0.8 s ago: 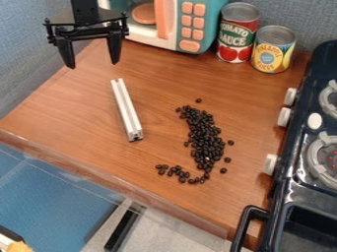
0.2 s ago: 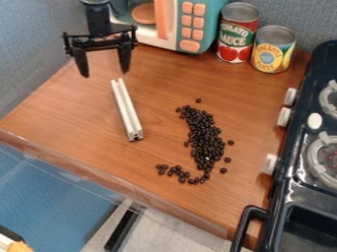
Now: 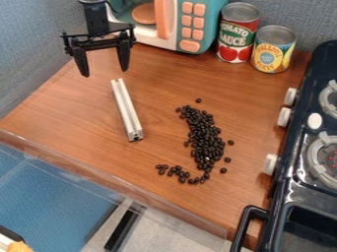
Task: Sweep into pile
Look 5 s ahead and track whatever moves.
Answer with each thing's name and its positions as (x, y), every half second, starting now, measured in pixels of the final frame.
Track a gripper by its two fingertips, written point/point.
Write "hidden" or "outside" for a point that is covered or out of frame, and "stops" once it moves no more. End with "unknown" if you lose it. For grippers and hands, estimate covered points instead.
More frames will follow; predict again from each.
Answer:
silver aluminum bar: (126, 109) (126, 109) (126, 109) (126, 109) (126, 109) (117, 121) (112, 130) (112, 133) (114, 134) (120, 140) (130, 148)
black robot gripper: (86, 76)/(125, 71) (90, 89)/(127, 82) (95, 97)/(131, 88) (105, 103)/(133, 96) (112, 102)/(129, 97) (105, 111)/(122, 107) (99, 119)/(117, 115) (98, 122)/(117, 117) (99, 123)/(117, 118) (104, 128)/(123, 124) (112, 137)/(131, 132)

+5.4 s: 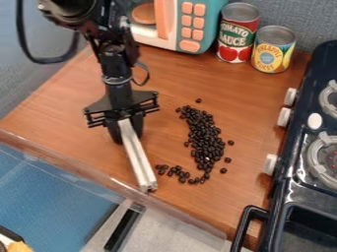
silver aluminum bar: (137, 155) (152, 152) (161, 149) (167, 147) (180, 151) (188, 156) (164, 132) (136, 116) (111, 110) (110, 110) (110, 107)
black robot gripper: (119, 143)/(138, 138) (132, 140)/(151, 134) (140, 137)/(158, 131) (145, 136)/(163, 130) (158, 139)/(176, 133) (165, 144)/(184, 137) (142, 124)/(162, 117) (116, 111)/(136, 103) (93, 105)/(112, 98) (89, 106)/(110, 99) (82, 106)/(110, 96)

